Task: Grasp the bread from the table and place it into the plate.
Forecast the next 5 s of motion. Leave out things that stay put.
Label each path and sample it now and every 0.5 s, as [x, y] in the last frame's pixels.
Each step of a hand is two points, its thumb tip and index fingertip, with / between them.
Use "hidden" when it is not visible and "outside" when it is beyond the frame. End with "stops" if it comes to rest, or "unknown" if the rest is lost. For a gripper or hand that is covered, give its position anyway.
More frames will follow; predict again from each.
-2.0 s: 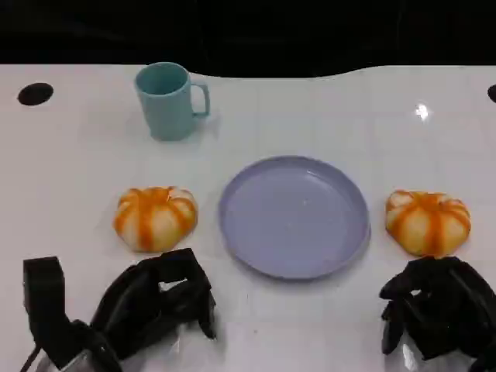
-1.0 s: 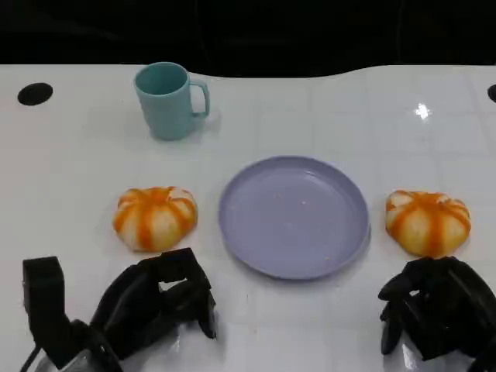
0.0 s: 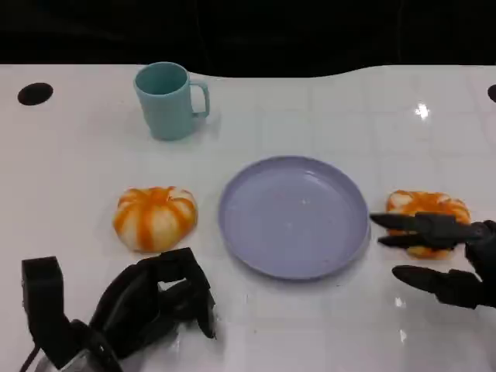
orange striped bread roll: [428, 223] [428, 223] [428, 223] [428, 223] [428, 223] [428, 224] [435, 232] [449, 247] [460, 253] [456, 250] [443, 240]
hand on the right: [394, 270]/[371, 217] [397, 270]/[378, 197] [401, 269]/[385, 178] [405, 268]/[391, 168] [411, 266]/[395, 171] [412, 264]/[399, 184] [406, 255]/[403, 208] [404, 241]/[411, 220] [412, 236]/[416, 229] [410, 232]/[413, 225] [403, 226]/[406, 218]

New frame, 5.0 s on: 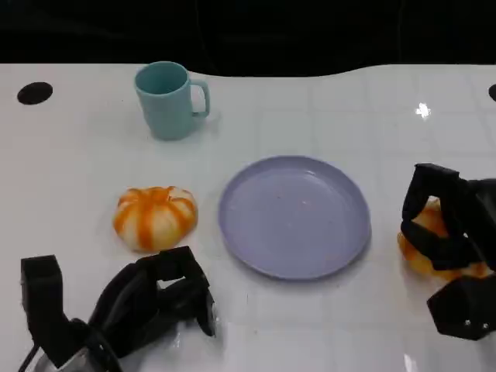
orange striped bread roll: [443, 240] [437, 235] [422, 217] [396, 201] [361, 202] [330, 220] [303, 243] stops
hand on the right: [403, 226]/[406, 218] [398, 219]/[401, 212] [386, 200]/[388, 193] [361, 185]/[363, 177] [324, 185]/[325, 177] [293, 197]/[293, 188] [284, 203]/[280, 182] [309, 223]/[301, 185] [348, 250]/[346, 226] [374, 292]/[379, 288] [384, 333]/[384, 317]

